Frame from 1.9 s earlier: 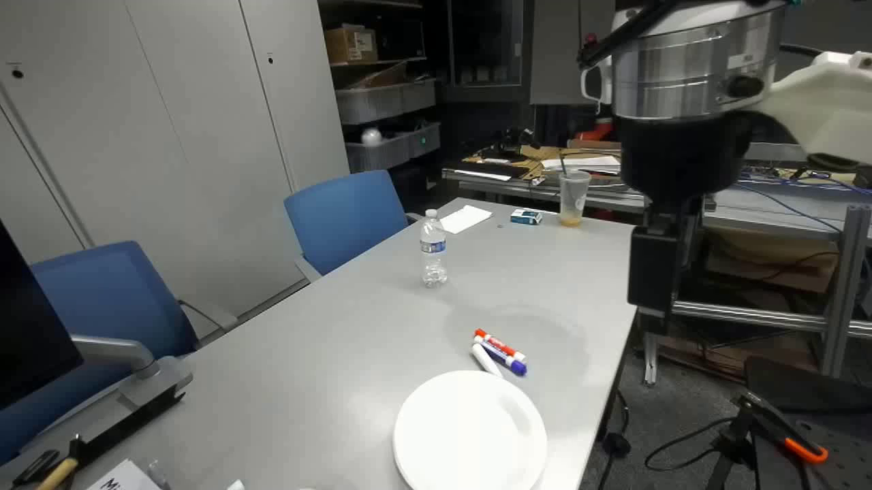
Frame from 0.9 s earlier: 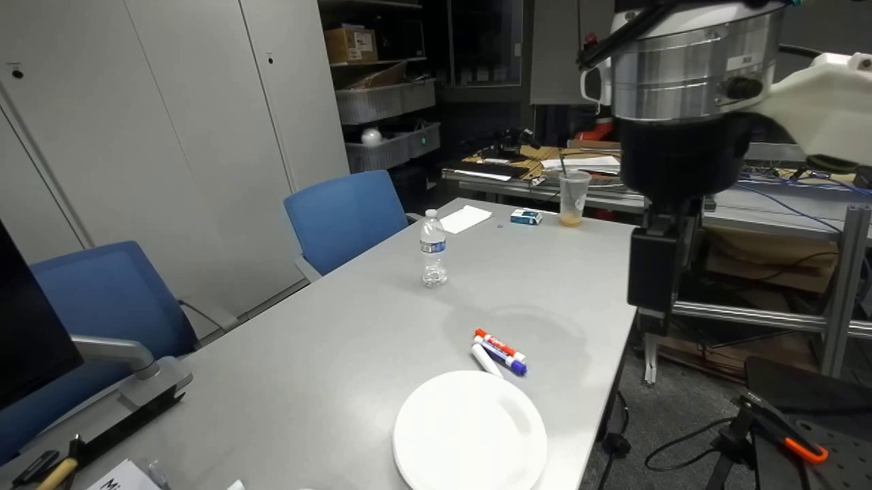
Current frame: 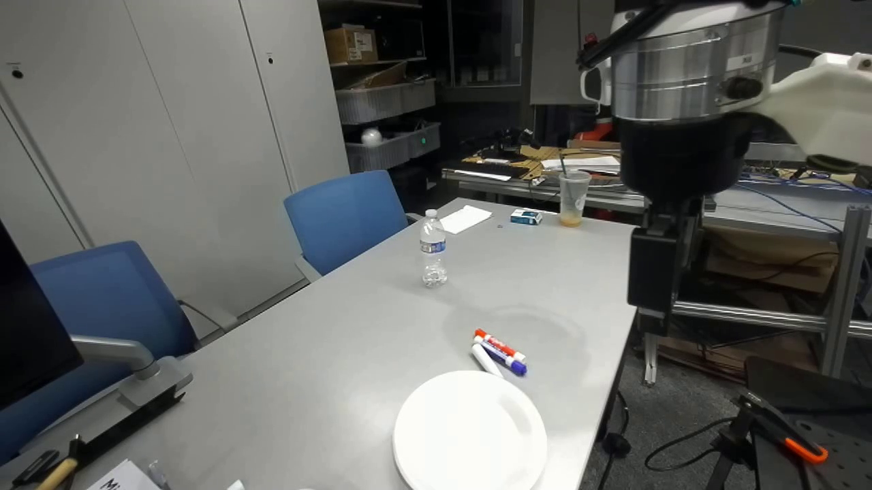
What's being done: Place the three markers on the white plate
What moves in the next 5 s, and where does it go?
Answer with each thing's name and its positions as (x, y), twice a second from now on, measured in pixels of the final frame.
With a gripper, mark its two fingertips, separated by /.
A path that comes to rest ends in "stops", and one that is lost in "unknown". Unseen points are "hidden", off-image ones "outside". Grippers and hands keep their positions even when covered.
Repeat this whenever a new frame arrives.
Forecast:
gripper: (673, 266)/(653, 323) (673, 266)/(653, 323) (626, 308)/(603, 367) (595, 328)/(568, 384) (589, 311)/(563, 363) (571, 275)/(543, 310) (556, 278)/(527, 308) (549, 286)/(519, 316) (524, 298)/(492, 326) (514, 307)/(482, 333) (509, 322)/(479, 349)

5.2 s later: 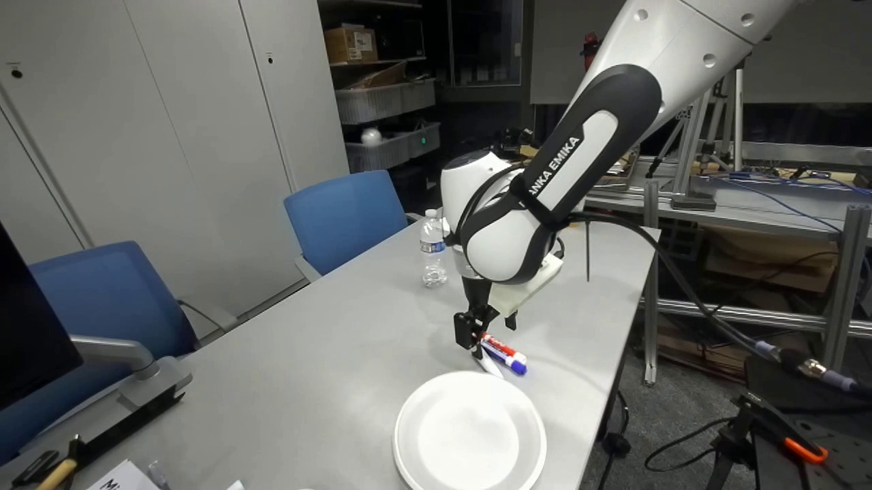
red Expo marker: (500, 346) (500, 346) (500, 346) (499, 348) (493, 359) (489, 362) (480, 346) (470, 343) (460, 376) (464, 410) (470, 428)
blue Expo marker: (500, 355) (500, 355) (500, 355) (499, 355) (494, 352) (492, 345) (487, 331) (479, 329) (474, 363) (477, 399) (483, 414)
white marker with dark blue cap: (492, 367) (492, 367) (492, 367) (493, 367) (497, 364) (496, 354) (492, 341) (485, 341) (481, 378) (484, 415) (480, 441)
gripper: (511, 328)/(480, 355) (508, 331)/(479, 358) (510, 335)/(481, 362) (512, 344)/(485, 371) (500, 358)/(488, 369) (498, 360)/(491, 367) (491, 342)/(483, 349) (480, 341)/(472, 350) (472, 379)/(464, 390) (482, 420)/(473, 433) (480, 429)/(471, 441)

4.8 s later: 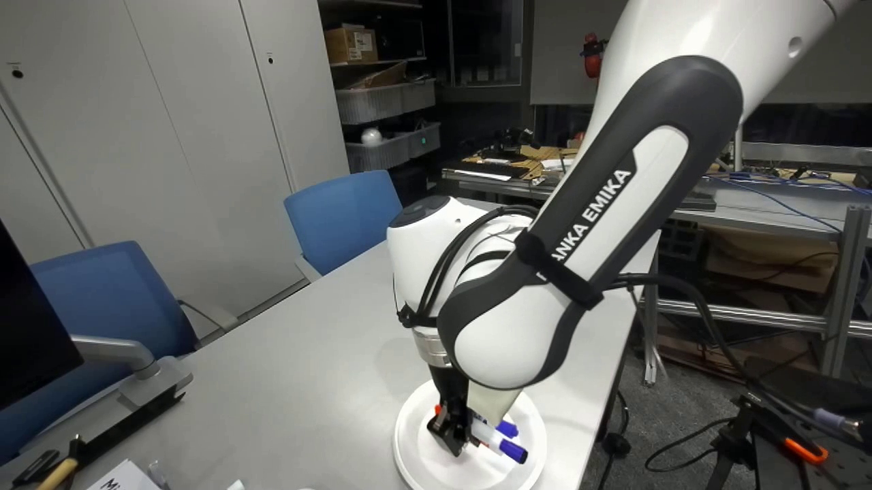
white marker with dark blue cap: (486, 434) (469, 451) (463, 455) (470, 444) stops
gripper: (483, 432)/(474, 445) (480, 417)/(463, 438) (487, 398)/(452, 441) (489, 391)/(453, 434) (495, 356)/(460, 398) (510, 322)/(478, 363) (530, 298)/(502, 338) (543, 295)/(517, 336) stops

